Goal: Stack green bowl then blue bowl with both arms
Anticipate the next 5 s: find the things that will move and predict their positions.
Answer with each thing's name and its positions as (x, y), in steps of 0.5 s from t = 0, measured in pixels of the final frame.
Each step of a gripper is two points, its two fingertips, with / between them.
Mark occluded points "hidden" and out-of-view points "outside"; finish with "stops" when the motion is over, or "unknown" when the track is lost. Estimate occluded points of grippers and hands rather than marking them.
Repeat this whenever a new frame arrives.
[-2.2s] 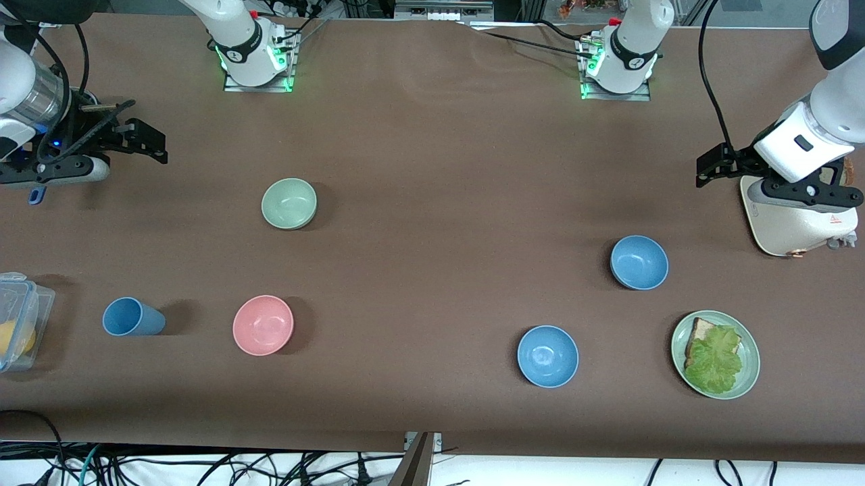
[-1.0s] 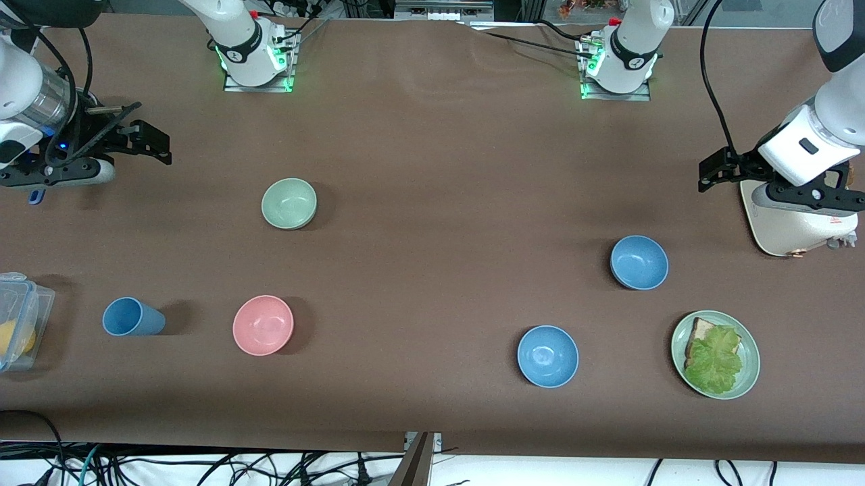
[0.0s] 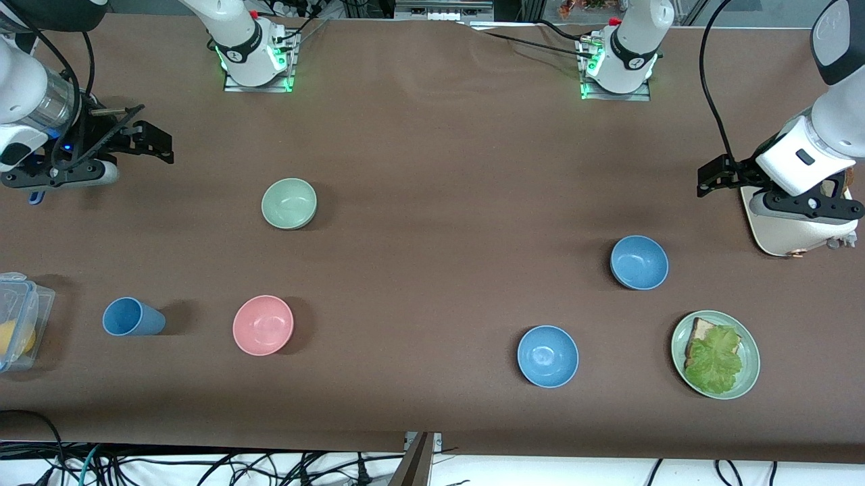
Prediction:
green bowl: (289, 204) (289, 204) (289, 204) (289, 204) (289, 204) (289, 204) (289, 204) (289, 204) (290, 204) (298, 209) (355, 222)
robot's right gripper: (119, 165)/(170, 159) (121, 165)/(172, 159) (124, 164)/(175, 159) (126, 163)/(176, 158) (130, 162)/(179, 157) (144, 171)/(192, 166) (200, 191)/(239, 187) (245, 200)/(280, 199) (260, 211)/(292, 210) (275, 213)/(282, 213) (317, 223)/(319, 223)

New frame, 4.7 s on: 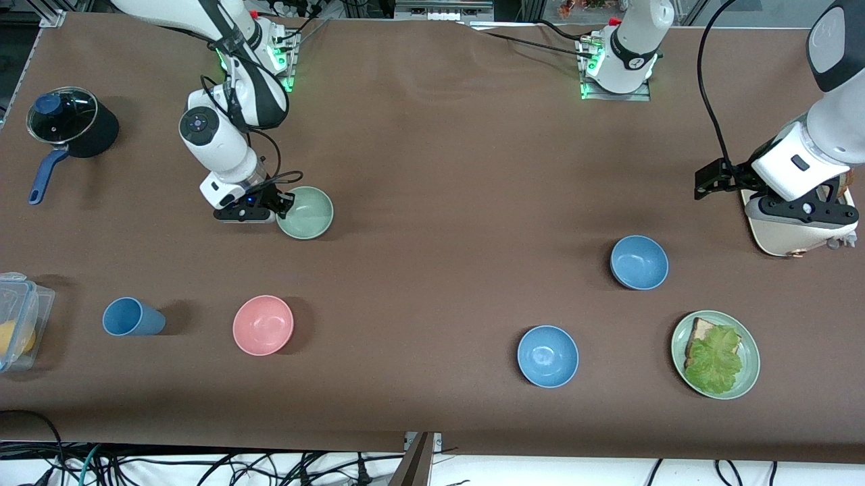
green bowl: (304, 213) (386, 228) (432, 240) (448, 244) stops
robot's left gripper: (697, 194)/(748, 201) (697, 195)/(748, 201) (697, 195)/(747, 201) (697, 195)/(747, 201) (697, 195)/(748, 202) (690, 201)/(739, 208) (679, 216)/(725, 223) (688, 246)/(729, 247) (650, 265)/(683, 274) (650, 270)/(669, 276) (658, 279)/(660, 279)
robot's right gripper: (281, 215)/(283, 215) (357, 226)/(359, 226) (425, 234)/(427, 235) (406, 243)/(424, 251) (304, 248)/(344, 257) (208, 226)/(253, 229) (141, 199)/(188, 200) (134, 195)/(182, 195) (130, 196)/(179, 195) (118, 197)/(169, 196) (121, 196)/(172, 196)

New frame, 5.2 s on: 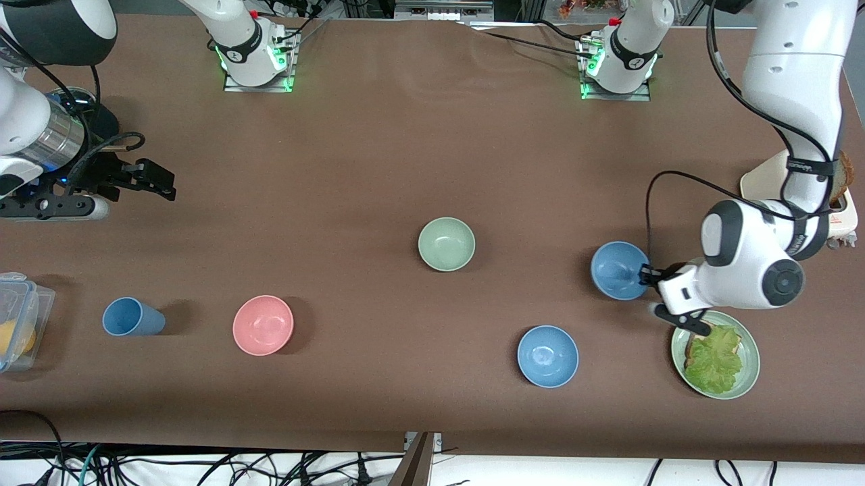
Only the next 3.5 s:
blue bowl: (620, 270) (533, 243) (442, 218) (437, 231) (449, 243) stops
robot's left gripper: (643, 280)/(644, 280) (556, 252)/(557, 253) (466, 230)/(468, 231) (458, 239)/(462, 241) (483, 260)/(509, 272) (562, 272)/(604, 286) (706, 231)/(756, 236) (714, 192)/(766, 196)

